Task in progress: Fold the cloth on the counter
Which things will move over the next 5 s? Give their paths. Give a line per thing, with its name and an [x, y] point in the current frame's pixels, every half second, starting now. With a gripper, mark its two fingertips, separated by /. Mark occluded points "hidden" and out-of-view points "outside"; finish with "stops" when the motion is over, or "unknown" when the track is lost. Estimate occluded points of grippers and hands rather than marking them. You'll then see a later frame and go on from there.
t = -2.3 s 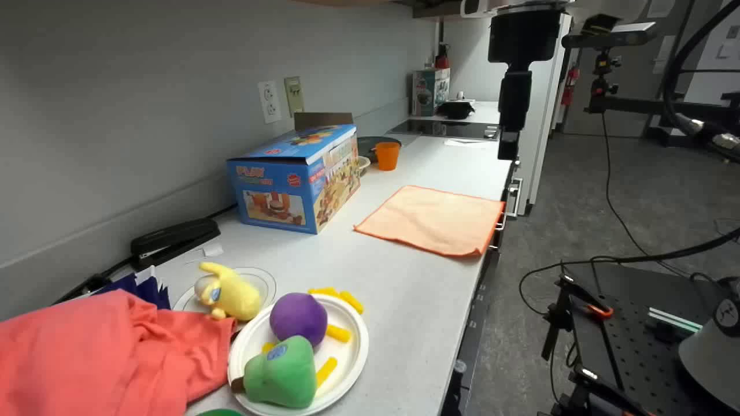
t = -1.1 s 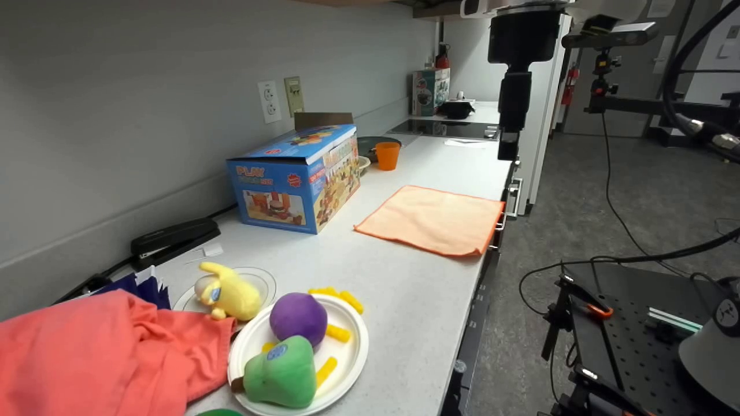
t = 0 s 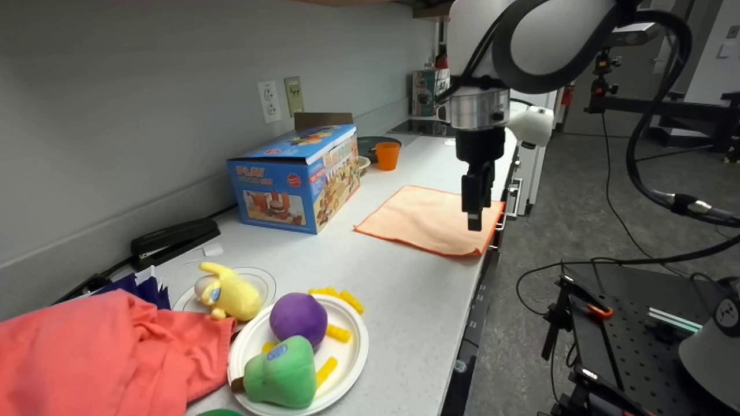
orange cloth: [432, 220] [432, 220] [432, 220] [433, 220] [434, 220] [437, 222] [443, 224] [447, 218] [441, 213] [434, 209] [430, 210]
gripper: [484, 206]/[475, 228] [476, 234]/[465, 258] [469, 238]/[458, 262] [466, 241]/[454, 264] [468, 250]/[463, 258] [478, 253]/[478, 253] [495, 218]/[495, 218] [477, 186]/[477, 187] [442, 180]/[442, 181] [428, 167]/[428, 167] [422, 170]/[422, 170]

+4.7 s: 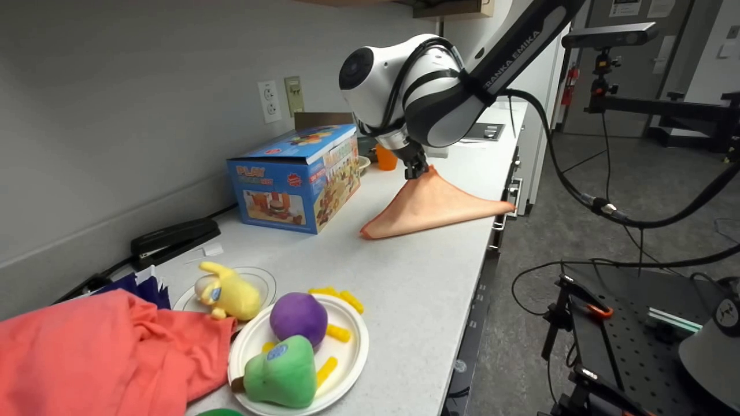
gripper: [423, 168]/[423, 168] [419, 166]/[417, 175] [406, 160]/[396, 186] [441, 151]/[428, 180] [478, 158]/[464, 185] [482, 163]/[467, 189] [491, 162]/[476, 187] [513, 173]/[502, 197] [528, 178]/[519, 202] [529, 178]/[519, 201] [519, 179]/[512, 202]

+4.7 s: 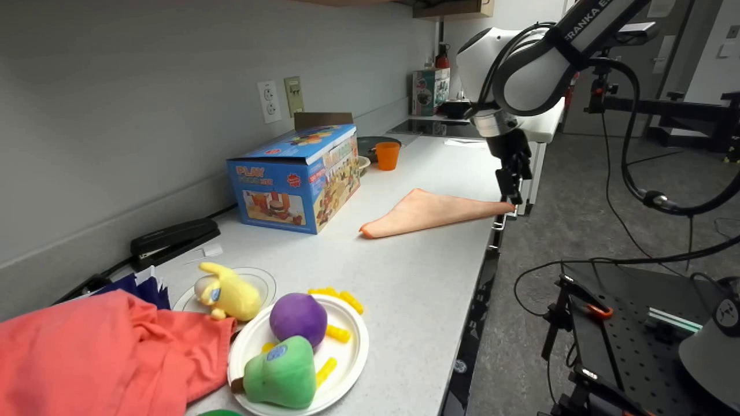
gripper: [525, 178]/[517, 201] [519, 182]/[514, 204] [518, 191]/[516, 210] [514, 199]/[513, 219] [511, 208]/[510, 218] [512, 208]/[512, 208] [517, 179]/[518, 180] [493, 163]/[493, 163] [464, 166]/[464, 166] [434, 173]/[435, 173] [421, 185]/[422, 186]

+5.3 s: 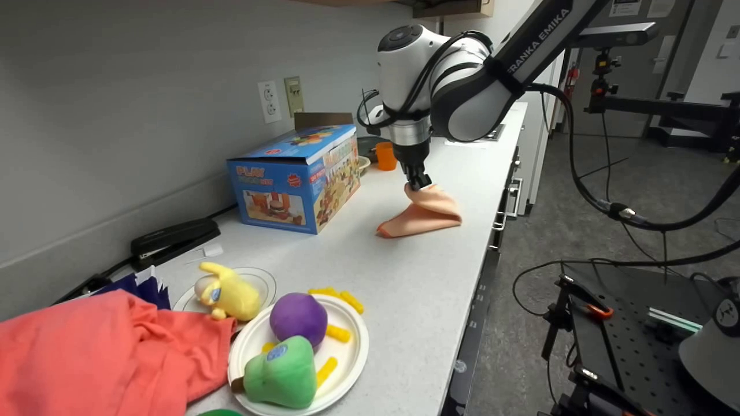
orange cloth: [424, 213] [418, 214] [412, 215] [412, 216] [412, 216] [412, 216] [412, 216] [412, 216] [412, 217] [410, 221] [402, 239]
gripper: [414, 190]/[414, 191] [399, 199]/[399, 200] [391, 208]/[392, 211] [379, 199]/[392, 217] [369, 181]/[387, 208] [370, 184]/[383, 210] [368, 189]/[378, 215] [381, 200]/[392, 225] [388, 214]/[399, 240] [384, 227]/[392, 246] [375, 254]/[376, 258]

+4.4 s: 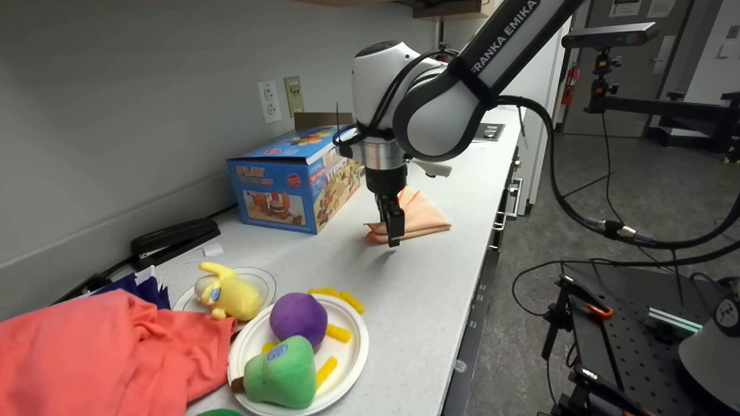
orange cloth: [412, 217] [404, 235] [395, 253] [402, 245] [427, 211] [429, 213] [425, 222] [420, 228] stops
gripper: [385, 223]/[393, 243] [377, 249]/[379, 256] [365, 275]/[365, 277] [369, 258]/[370, 259] [410, 184]/[411, 185] [411, 189]/[411, 190] [395, 210]/[396, 211] [381, 203]/[390, 218] [386, 186]/[397, 207] [422, 184]/[431, 205] [442, 185]/[449, 206]

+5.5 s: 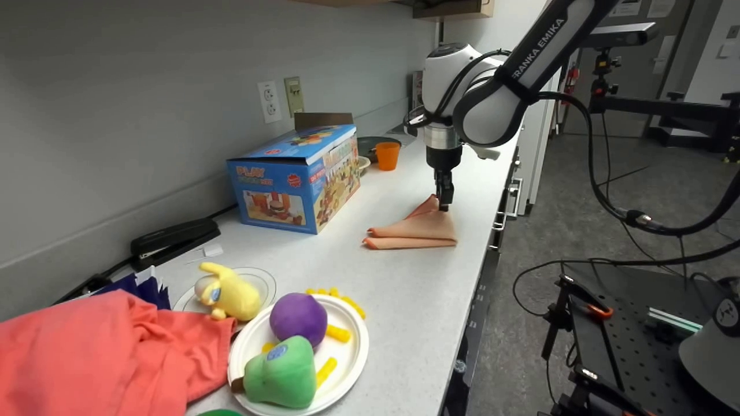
orange cloth: [420, 228] [421, 225] [421, 224] [413, 231] [404, 239] [405, 233] [411, 219] [413, 218] [411, 226] [406, 232] [400, 236]
gripper: [439, 196]/[442, 209] [437, 202]/[437, 203] [435, 200]/[435, 200] [418, 186]/[418, 186] [403, 194]/[403, 194] [397, 198]/[397, 199] [415, 169]/[415, 169] [417, 167]/[417, 168] [408, 193]/[408, 193] [395, 209]/[395, 209] [390, 216]/[390, 216]

